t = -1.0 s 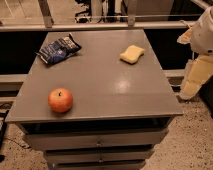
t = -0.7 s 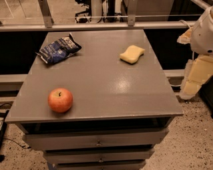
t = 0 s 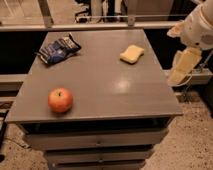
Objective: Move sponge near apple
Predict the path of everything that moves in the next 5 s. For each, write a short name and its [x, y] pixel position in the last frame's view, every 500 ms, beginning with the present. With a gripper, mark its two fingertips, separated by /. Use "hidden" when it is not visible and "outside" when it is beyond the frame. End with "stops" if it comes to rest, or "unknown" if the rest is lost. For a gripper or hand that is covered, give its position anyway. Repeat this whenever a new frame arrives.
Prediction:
yellow sponge: [132, 54] [132, 54] [132, 54] [132, 54] [132, 54] [132, 54] [132, 54] [132, 53] [134, 48] [127, 53] [115, 68]
robot gripper: [170, 84]/[168, 34] [154, 71]/[155, 29] [141, 64]/[145, 28] [133, 64]/[143, 33] [127, 63]/[141, 38] [123, 62]/[138, 42] [121, 61]/[135, 45] [122, 59]/[129, 48] [125, 50]/[128, 46] [122, 55]/[123, 49] [115, 70]/[112, 64]

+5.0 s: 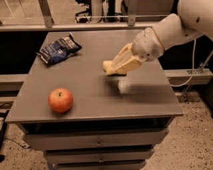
yellow sponge: [115, 68] [114, 68] [102, 72] [88, 79] [79, 85] [74, 89] [77, 87] [78, 87] [81, 90] stops
red apple: [60, 100] [60, 100] [60, 100] [59, 101] [56, 102] [55, 103] [57, 102] stops
robot gripper: [115, 70]/[112, 64] [114, 70]/[112, 64] [103, 75]/[100, 69] [89, 82]/[85, 75] [81, 89]/[77, 83] [76, 93]/[72, 87] [79, 91]/[75, 84] [81, 92]/[76, 85] [89, 99]/[73, 77] [104, 97]/[79, 56] [115, 83]/[97, 31]

